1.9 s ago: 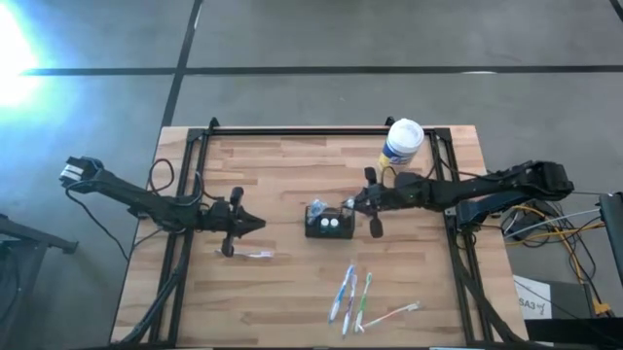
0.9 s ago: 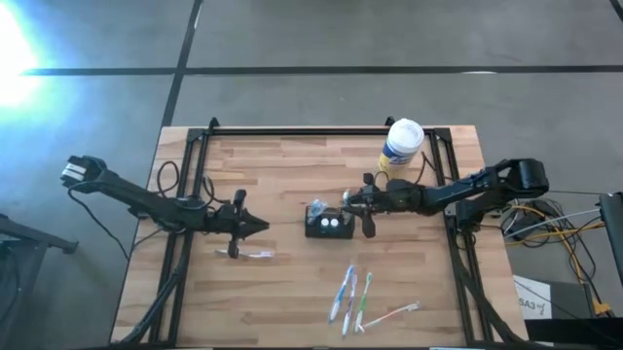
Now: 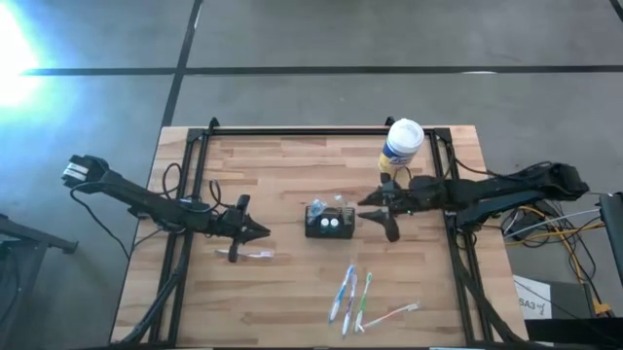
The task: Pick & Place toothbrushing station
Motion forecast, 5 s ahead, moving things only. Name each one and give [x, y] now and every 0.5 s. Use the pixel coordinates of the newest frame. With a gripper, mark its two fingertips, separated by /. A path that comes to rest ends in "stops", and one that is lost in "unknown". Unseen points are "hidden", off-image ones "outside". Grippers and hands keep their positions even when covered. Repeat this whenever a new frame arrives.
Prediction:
green toothbrush: [363, 302] [363, 302] [363, 302] [363, 302] hidden hidden hidden hidden hidden [360, 213] [351, 220]
orange toothbrush: [390, 315] [390, 315] [390, 315] hidden hidden hidden [409, 303] stops
robot's left gripper: [271, 232]/[270, 234] [270, 232]/[269, 235] [268, 233]/[267, 236] [264, 241]/[263, 244] stops
robot's right gripper: [357, 216]/[357, 207] [378, 241]/[378, 237] [369, 277]/[369, 277] [364, 298]/[371, 293] [359, 292]/[372, 286] [363, 289]/[369, 284] [352, 271]/[352, 271] [346, 253]/[346, 253] [363, 217]/[363, 217] [371, 204]/[371, 204] [360, 208]/[360, 208]

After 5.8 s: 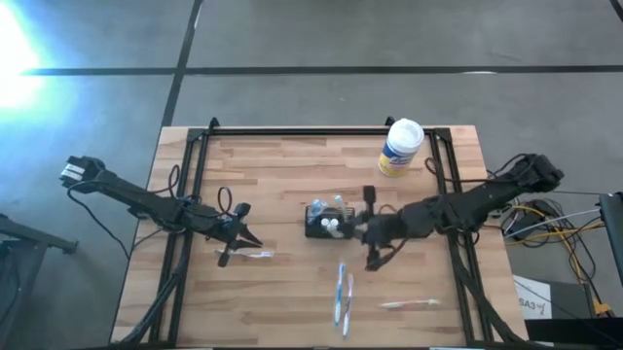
green toothbrush: [336, 229] [339, 220] [343, 211] [342, 207] [344, 208] stops
robot's right gripper: [334, 229]/[334, 229] [355, 204]/[355, 204] [348, 204]/[348, 204] [341, 206]/[341, 205] [342, 206]/[342, 206] [347, 210]/[347, 210] [345, 210]/[347, 208] [356, 213]/[358, 205] [371, 241]/[371, 240] [371, 231]/[371, 231] [401, 212]/[401, 212]

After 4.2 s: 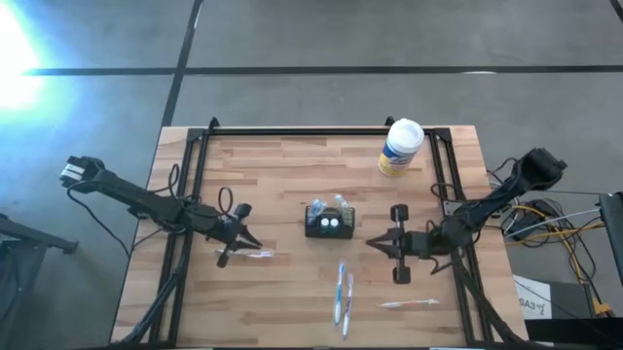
blue toothbrush: [339, 294] [339, 294] [339, 294] [339, 294] [339, 294] [339, 294] [339, 294] [327, 287] [317, 293] stops
robot's left gripper: [262, 246]/[261, 249] [264, 243]/[263, 246] [265, 241]/[264, 243] [280, 249]/[280, 250] [312, 267]/[312, 268] [334, 284]/[334, 285] [344, 281]/[350, 293] [323, 274]/[331, 288] [317, 282]/[323, 298] [311, 274]/[322, 287] [312, 275]/[322, 287]
robot's right gripper: [366, 242]/[366, 242] [388, 219]/[388, 219] [399, 214]/[399, 214] [401, 219]/[401, 219] [404, 213]/[404, 213] [401, 212]/[401, 211] [399, 215]/[399, 215] stops

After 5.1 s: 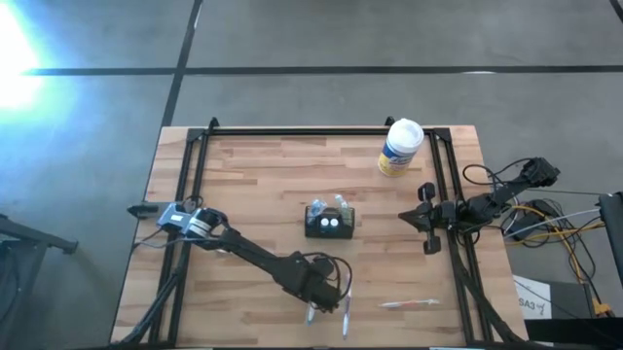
blue toothbrush: [315, 295] [310, 290] [308, 289] [300, 288] [285, 285] [271, 271] [256, 248] [241, 226] [239, 218] [241, 213] [251, 203]
robot's left gripper: [311, 274]/[321, 287] [313, 279]/[317, 285] [315, 284]/[316, 286] [315, 291]/[315, 291] [307, 293]/[307, 293] [263, 263]/[263, 263] [244, 227]/[244, 227] [241, 225]/[241, 225] [240, 229]/[240, 229] [241, 227]/[241, 227] [255, 209]/[255, 209]

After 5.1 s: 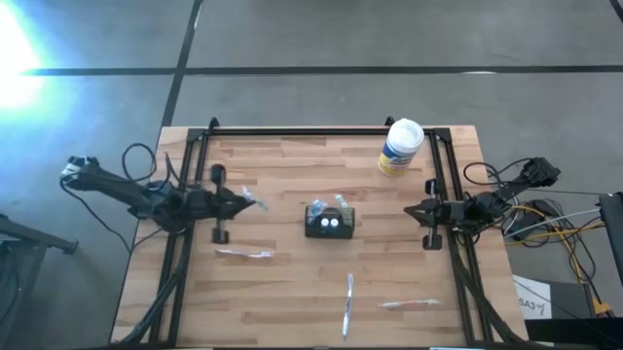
blue toothbrush: [255, 199] [291, 191] [310, 199] [313, 203] [312, 208] stops
robot's left gripper: [262, 204]/[262, 204] [292, 191]/[292, 191] [309, 199]/[309, 199] [316, 201]/[316, 201] [312, 206]/[312, 206] [312, 211]/[312, 211] [313, 212]/[313, 212] [312, 208]/[312, 215] [308, 201]/[308, 219] [281, 200]/[280, 212] [259, 190]/[259, 191]

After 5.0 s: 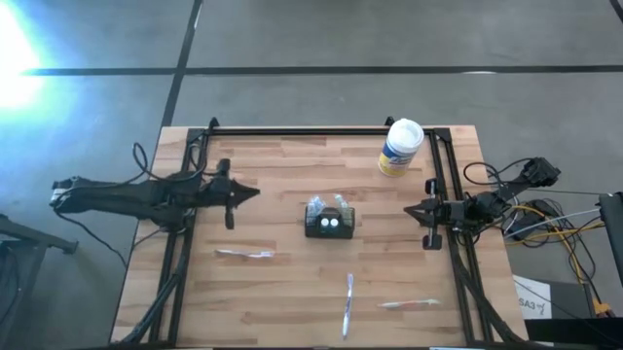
robot's left gripper: [259, 190]/[259, 191] [260, 204]/[260, 204] [255, 205]/[255, 205] [252, 207]/[252, 207] [252, 208]/[252, 208] [245, 213]/[245, 213] [253, 225]/[253, 227] [256, 244]/[256, 257] [255, 249]/[255, 262] stops

